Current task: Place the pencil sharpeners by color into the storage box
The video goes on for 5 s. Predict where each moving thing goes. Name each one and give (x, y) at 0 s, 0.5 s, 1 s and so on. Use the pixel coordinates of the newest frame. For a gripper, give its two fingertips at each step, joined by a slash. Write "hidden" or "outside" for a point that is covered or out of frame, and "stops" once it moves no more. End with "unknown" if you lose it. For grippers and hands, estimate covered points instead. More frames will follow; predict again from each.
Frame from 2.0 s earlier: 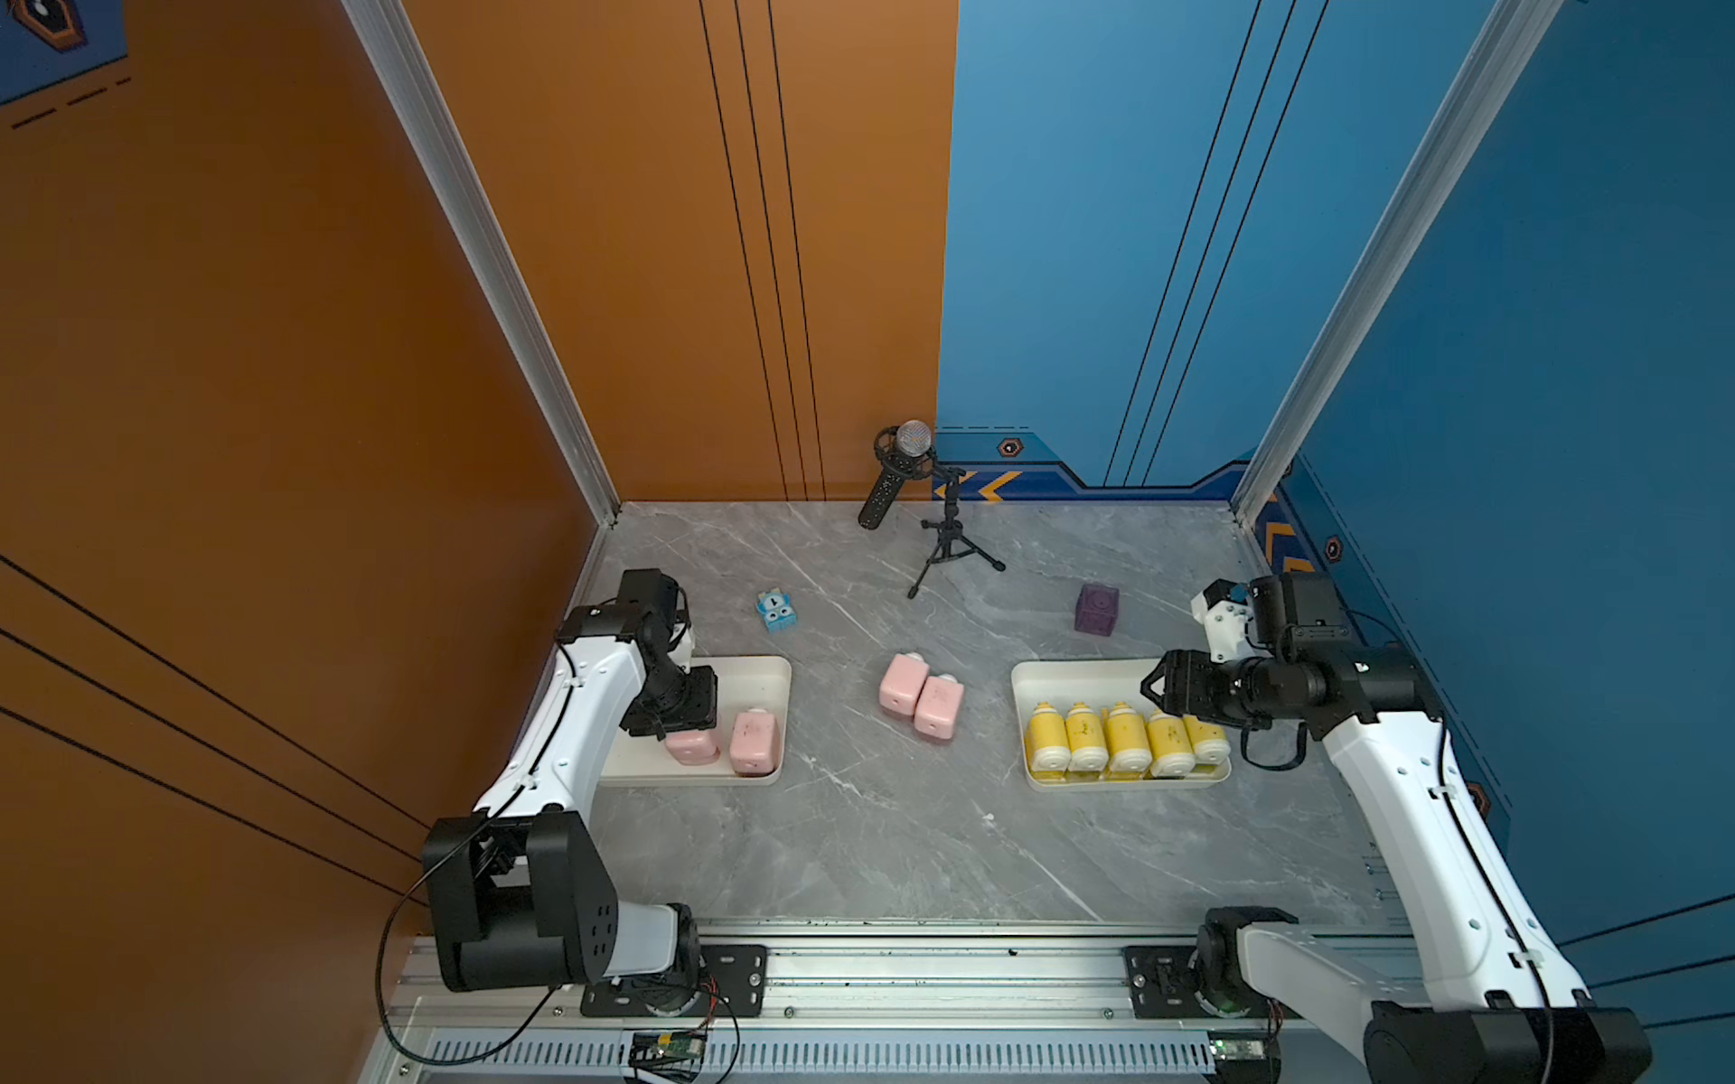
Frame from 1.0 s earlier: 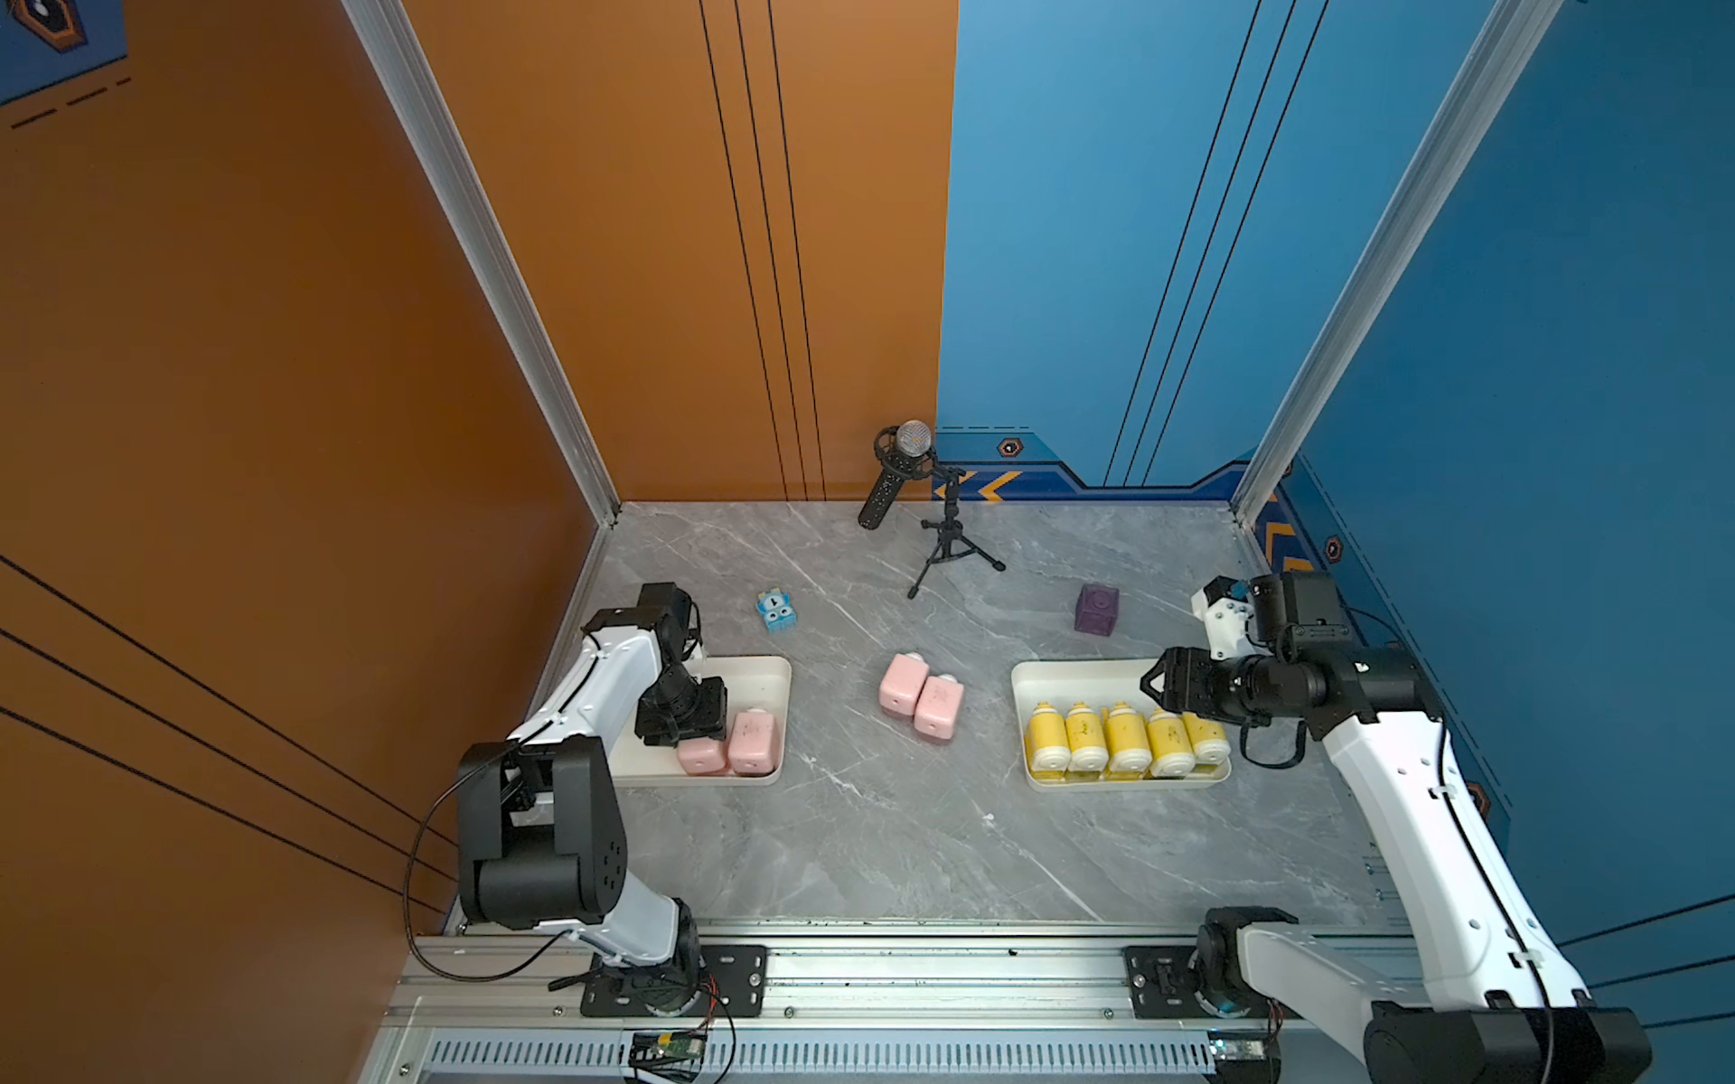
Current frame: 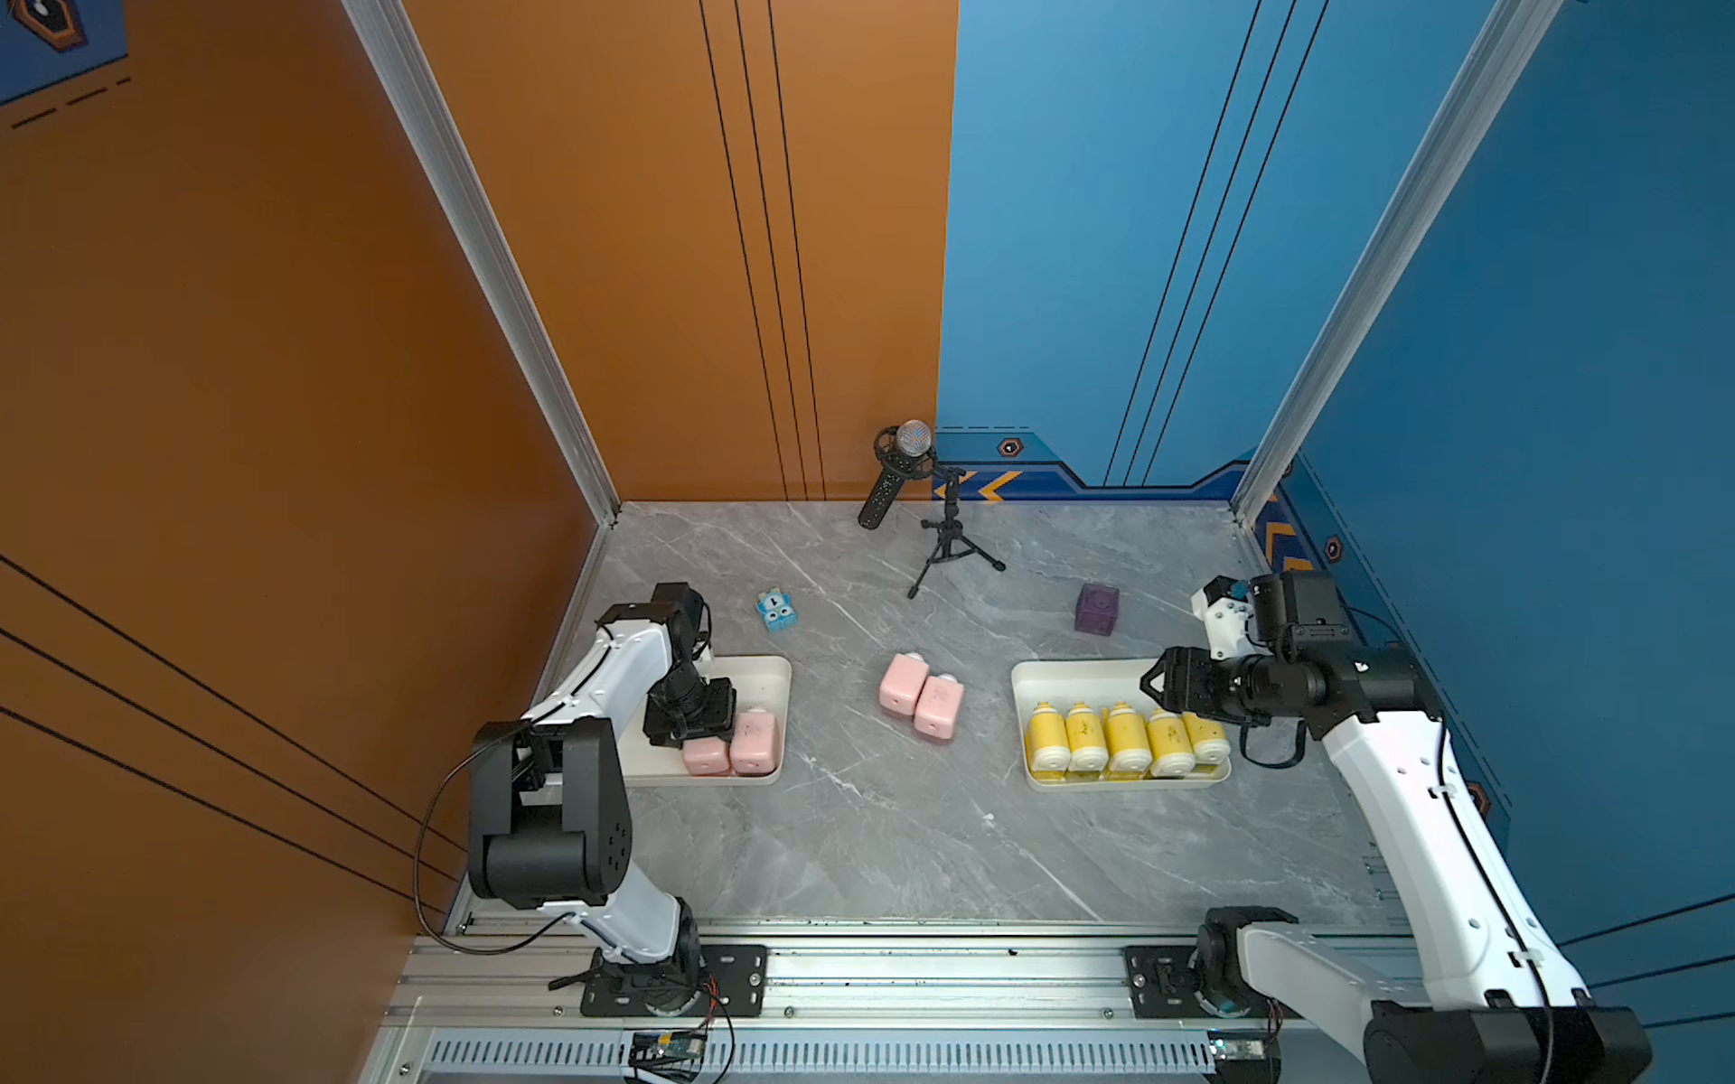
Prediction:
pink pencil sharpener: (903, 683) (903, 683) (903, 683) (903, 683) (903, 683) (903, 683) (903, 683) (901, 682) (866, 676) (725, 652) (652, 703)
robot's left gripper: (689, 745)/(731, 739) (689, 738)/(732, 732) (680, 698)/(726, 691) (743, 662)/(791, 662) (844, 667)/(887, 678) (875, 667)/(917, 680) (881, 674)/(923, 687) (884, 679)/(921, 691) (870, 668)/(905, 679) (703, 635)/(746, 637) (625, 700)/(669, 695)

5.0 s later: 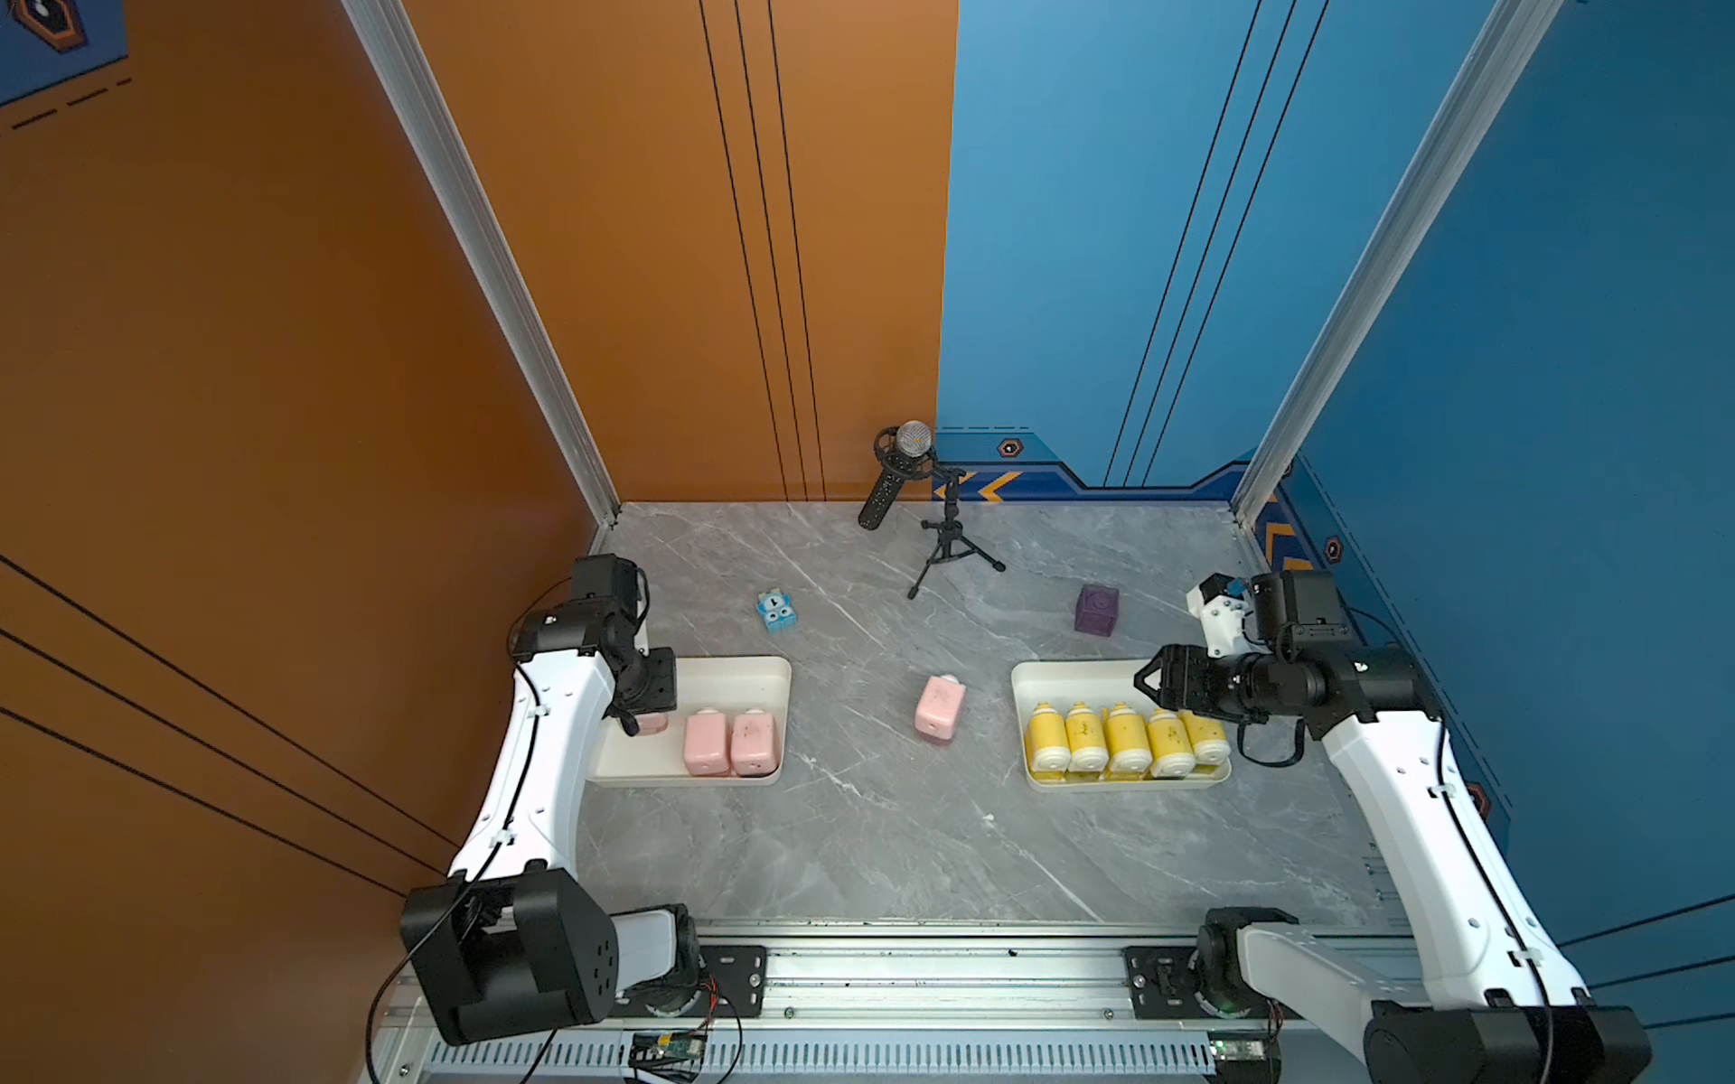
pink pencil sharpener: (648, 707) (648, 737) (652, 739) (656, 740) (657, 741) (659, 743) (659, 743) (659, 743) (659, 743) (659, 743) hidden
robot's left gripper: (621, 702)/(666, 696) (626, 737)/(669, 730) (634, 746)/(675, 737) (639, 743)/(679, 734) (638, 738)/(678, 729) (644, 746)/(684, 737) (640, 752)/(687, 743) (634, 740)/(682, 731) (627, 703)/(678, 695) (710, 672)/(762, 676) (830, 656)/(879, 672)

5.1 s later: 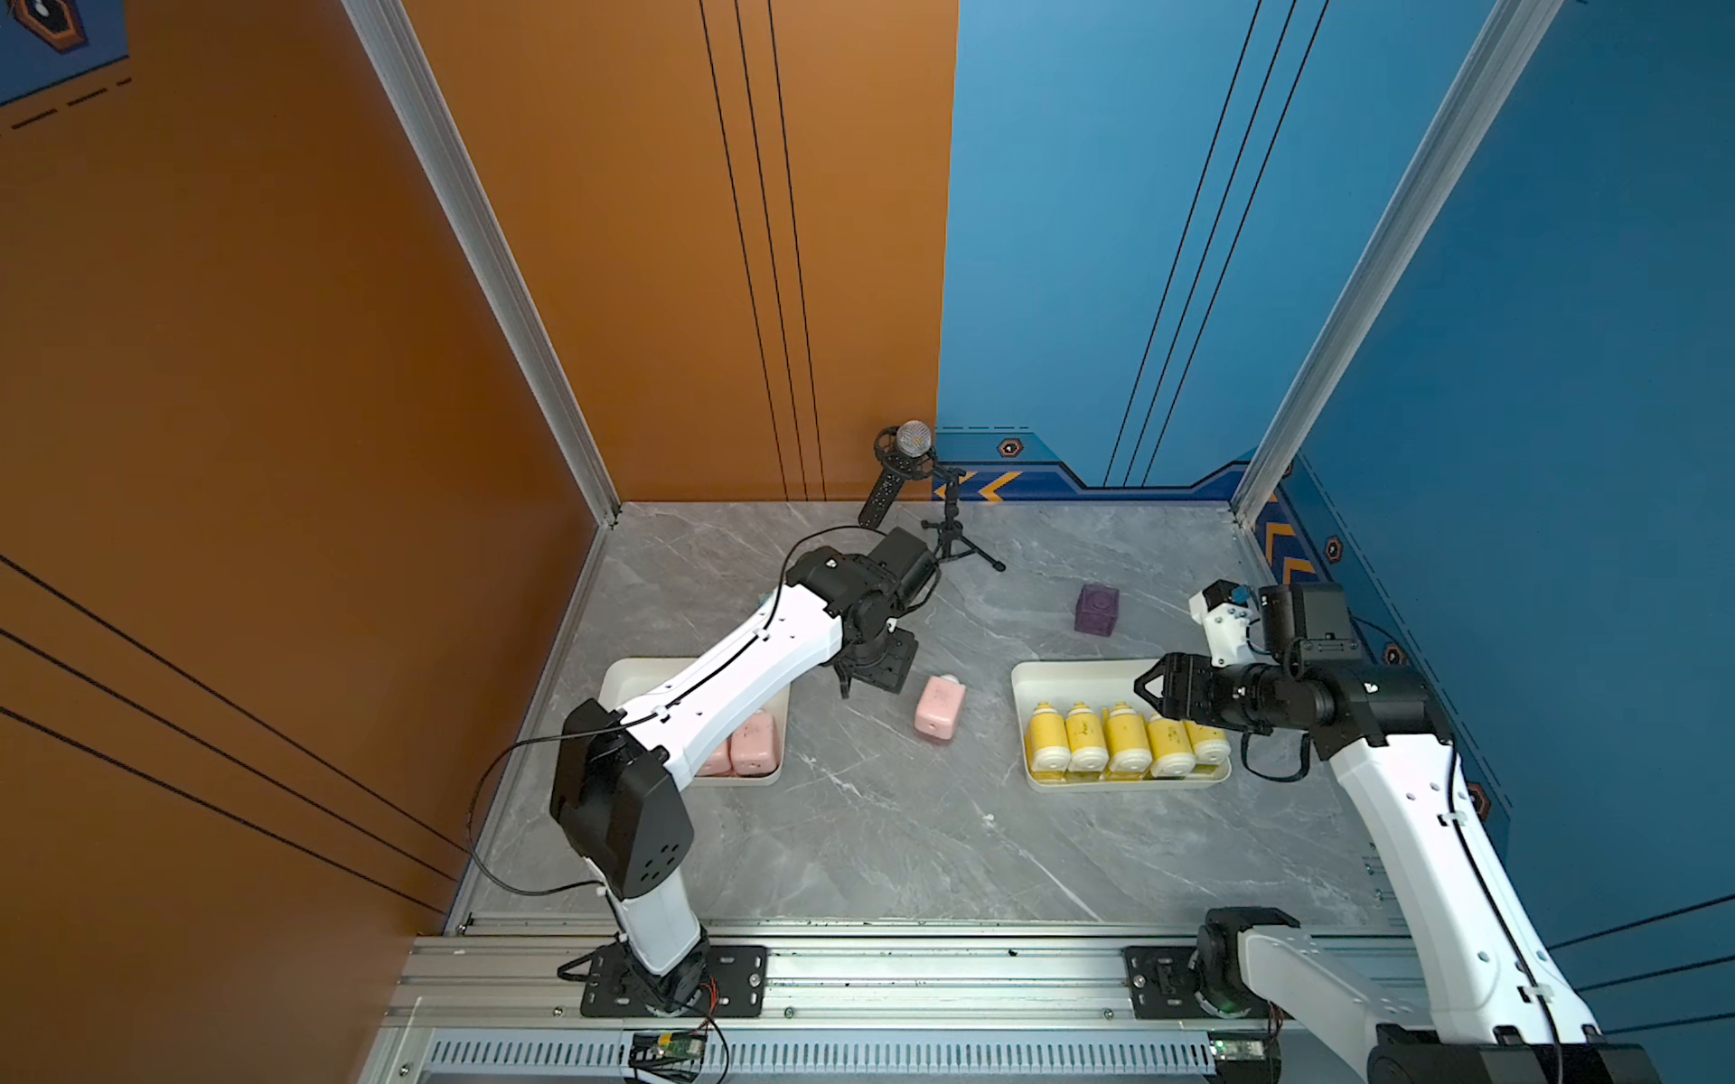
pink pencil sharpener: (938, 707) (938, 707) (938, 707) (938, 708) (941, 710) (927, 702) (810, 661) (719, 666) (669, 691) (619, 716) (601, 730)
robot's left gripper: (843, 656)/(892, 674) (906, 669)/(951, 691) (917, 688)/(963, 709) (925, 697)/(967, 715) (928, 703)/(963, 718) (912, 694)/(948, 707) (796, 645)/(836, 650) (652, 650)/(696, 645) (591, 680)/(635, 675) (585, 715)/(628, 710) (579, 723)/(621, 717)

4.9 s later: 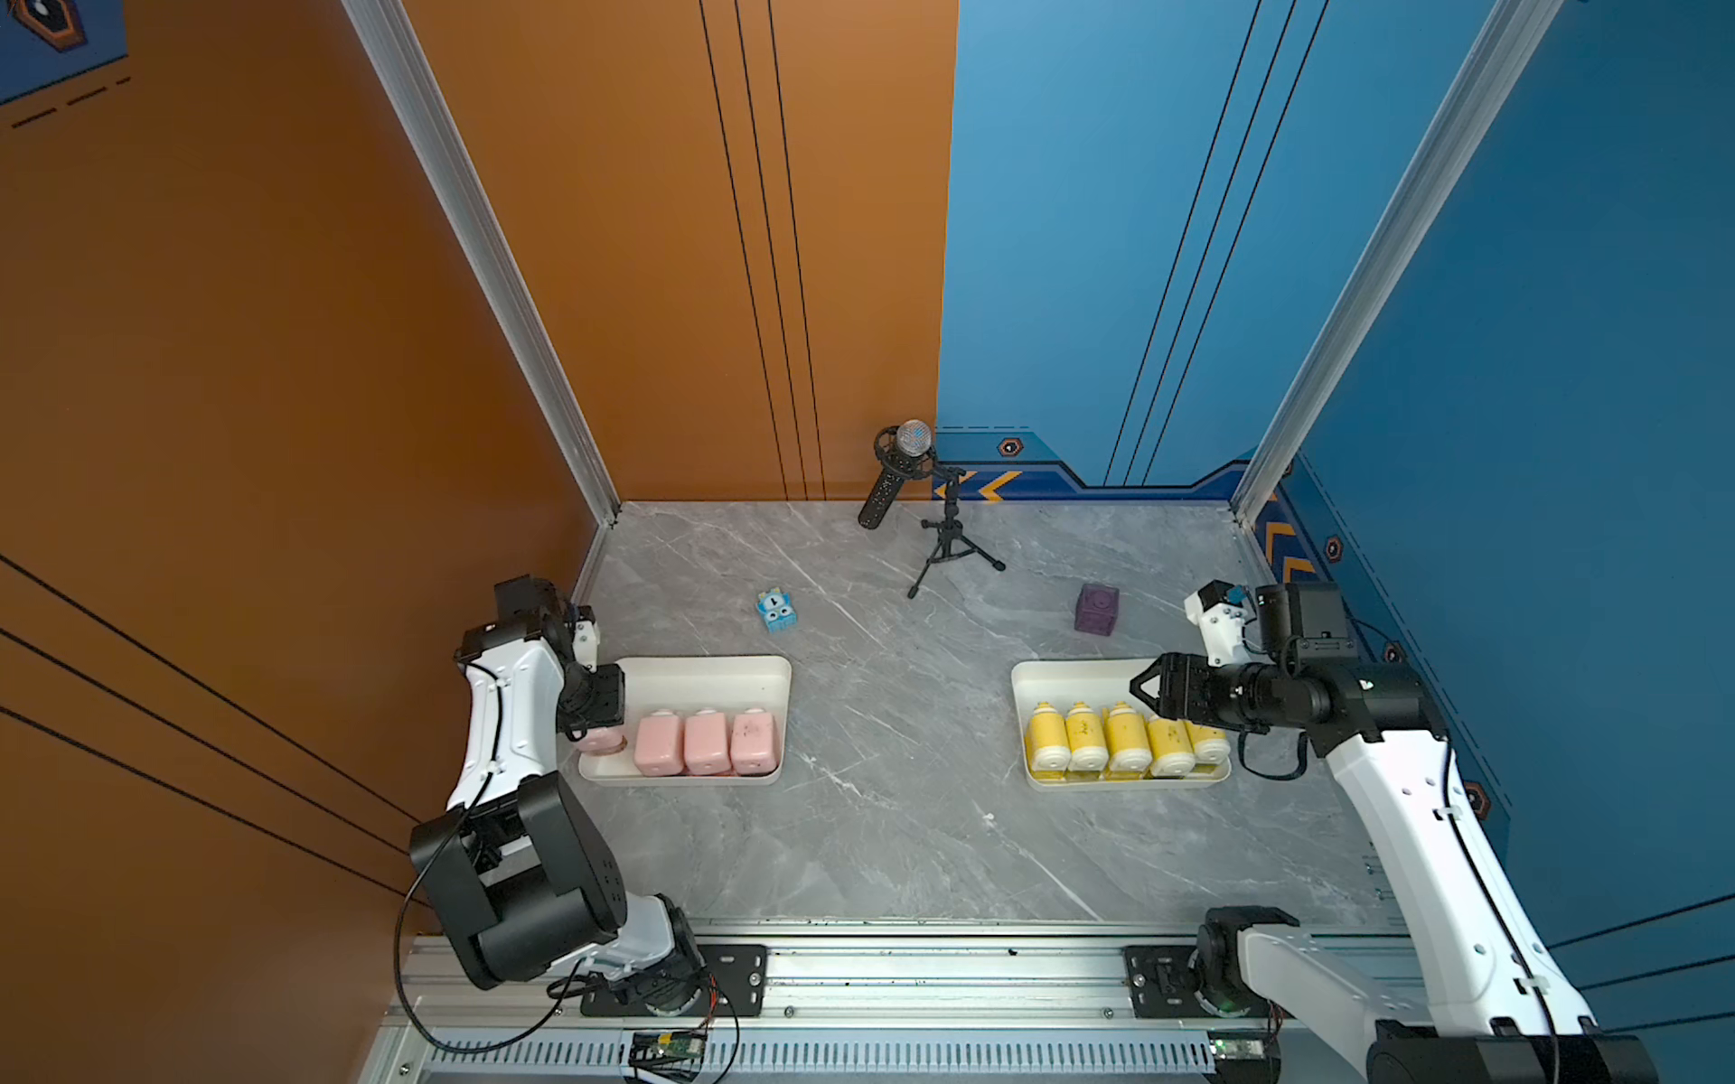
robot's left gripper: (577, 722)/(620, 716) (586, 729)/(627, 723) (594, 746)/(635, 740) (596, 752)/(636, 746) (592, 752)/(633, 746) (590, 753)/(632, 746) (588, 755)/(636, 746) (581, 743)/(631, 733) (563, 727)/(618, 715) (567, 682)/(649, 663) (642, 695)/(712, 675)
robot's right gripper: (1133, 687)/(1174, 695) (1133, 687)/(1174, 695) (1133, 686)/(1174, 694) (1133, 683)/(1174, 691) (1133, 683)/(1174, 691) (1133, 683)/(1174, 691) (1133, 683)/(1174, 691) (1133, 683)/(1174, 691) (1131, 681)/(1173, 689) (1114, 675)/(1175, 690) (1152, 663)/(1222, 682)

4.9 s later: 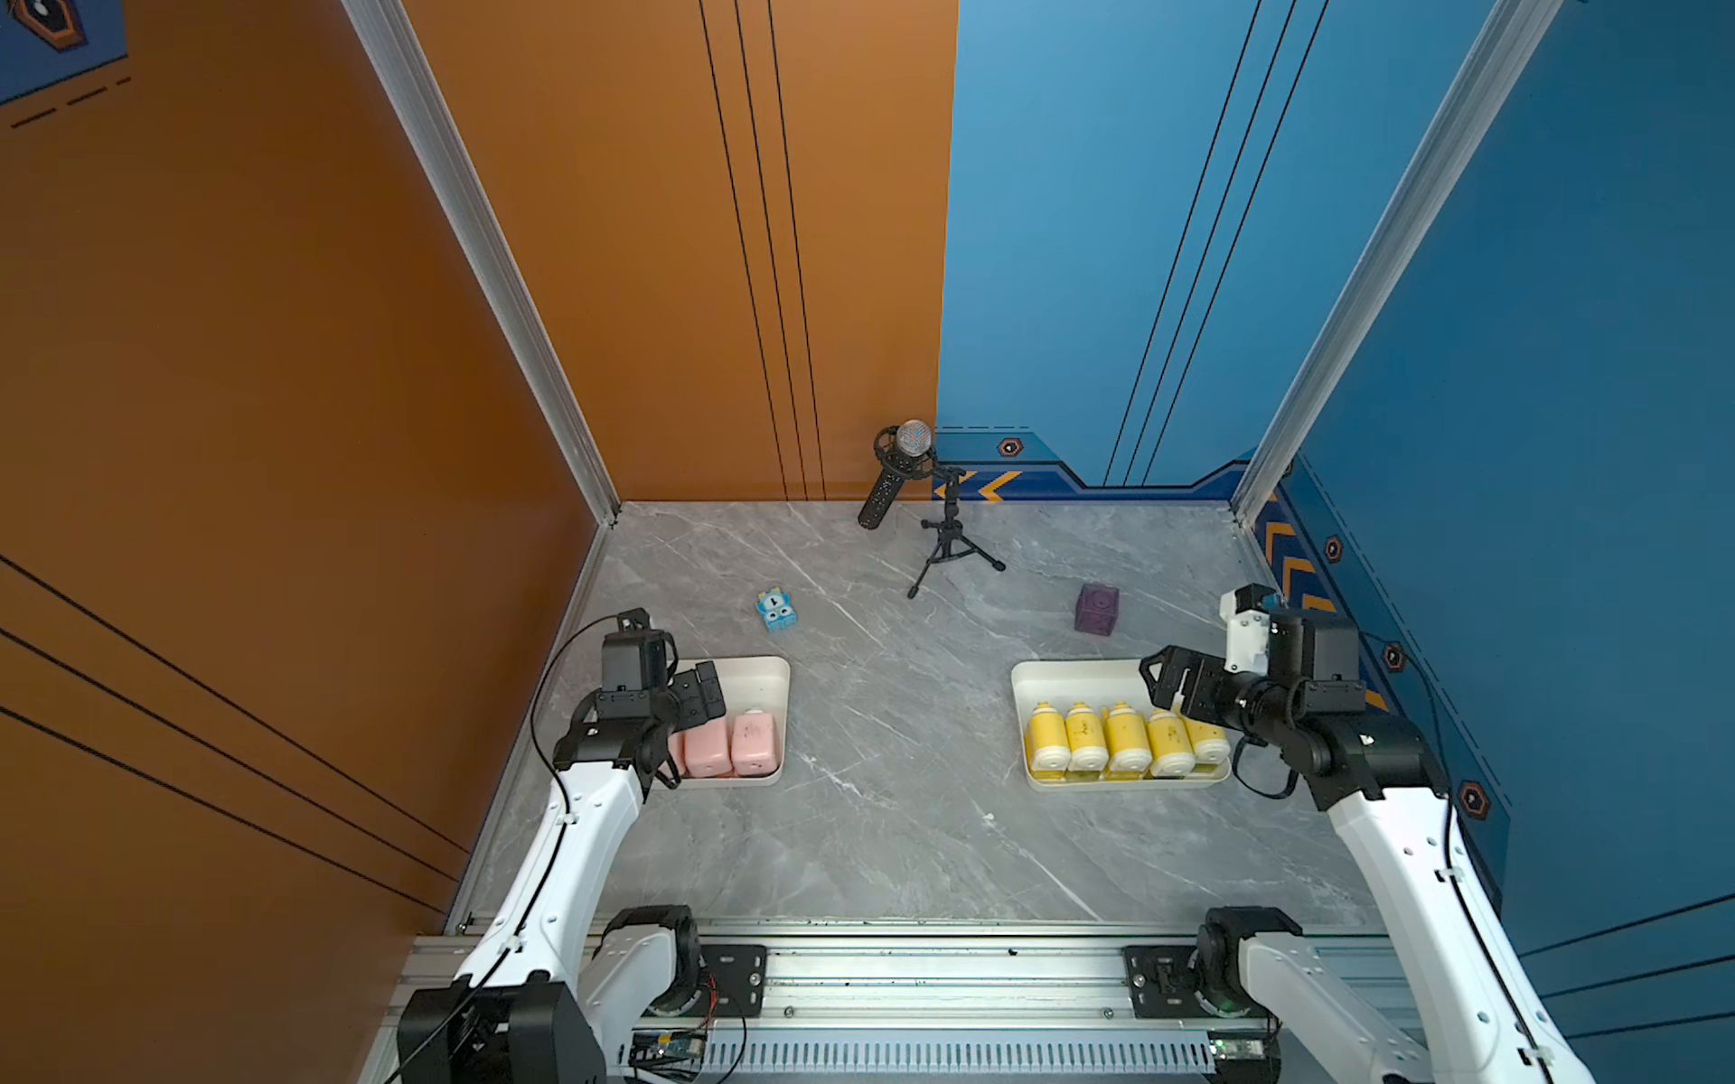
robot's left gripper: (636, 700)/(707, 680) (661, 657)/(727, 641) (665, 645)/(731, 635) (670, 650)/(735, 643) stops
robot's right gripper: (1143, 665)/(1211, 683) (1159, 664)/(1230, 686) (1159, 666)/(1233, 681) (1154, 660)/(1228, 672) (1147, 650)/(1219, 662) (1150, 649)/(1222, 661) (1143, 644)/(1213, 655) (1136, 644)/(1205, 653) stops

